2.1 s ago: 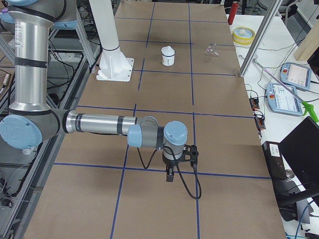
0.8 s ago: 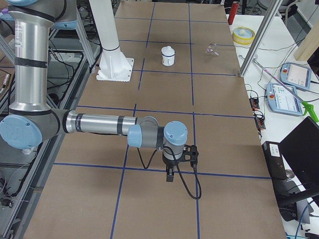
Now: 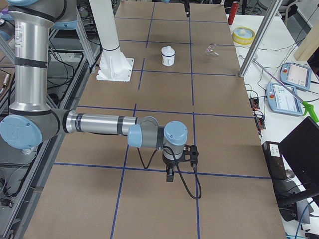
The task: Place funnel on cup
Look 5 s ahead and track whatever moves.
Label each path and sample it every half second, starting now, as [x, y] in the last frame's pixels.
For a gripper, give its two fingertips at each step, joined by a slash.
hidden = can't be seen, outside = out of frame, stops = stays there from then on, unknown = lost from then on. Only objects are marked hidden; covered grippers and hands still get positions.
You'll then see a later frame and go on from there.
white lid with knob: [168, 50] [168, 50] [168, 50] [168, 50] [168, 50] [168, 50] [168, 50] [168, 50] [168, 50] [169, 42] [171, 35]
robot's left gripper: [187, 19]/[186, 21] [179, 37]/[180, 41] [170, 44]/[172, 49] [168, 45]/[169, 51] [168, 46]/[169, 52] [168, 47]/[169, 53] [167, 48]/[168, 53] [167, 48]/[168, 52] [167, 48]/[167, 50] [170, 38]/[171, 40] [169, 32]/[169, 34]

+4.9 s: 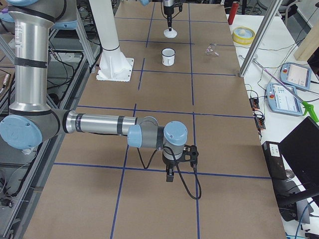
white lid with knob: [170, 33] [171, 41] [171, 47] stops
robot's left gripper: [169, 31]/[169, 33] [170, 41]/[170, 43] [169, 46]/[169, 48] [169, 46]/[169, 49] [170, 41]/[172, 46] [182, 35]/[188, 36] [197, 42]/[206, 39] [205, 47]/[213, 43] [209, 49]/[217, 44] [212, 48]/[216, 46] [217, 44]/[217, 43]

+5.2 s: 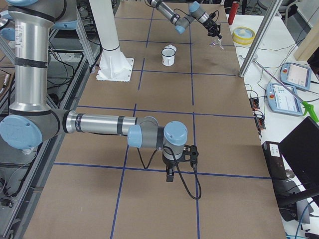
clear funnel: [217, 43] [204, 37] [191, 30] [177, 32] [170, 38] [168, 45] [167, 49] stops
robot's left gripper: [219, 40]/[219, 40] [214, 33]/[215, 33] [199, 27]/[199, 27] [179, 35]/[179, 35] [173, 45]/[174, 45] [171, 52]/[171, 52] [171, 56]/[171, 57] [171, 56]/[171, 57] [169, 54]/[172, 57] [173, 38]/[176, 44] [188, 13]/[188, 18]

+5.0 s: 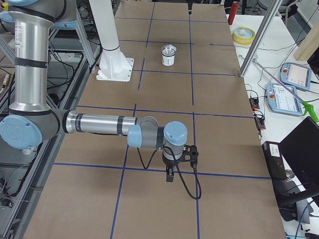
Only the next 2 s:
robot's left gripper: [189, 12]/[188, 16] outside outside stops

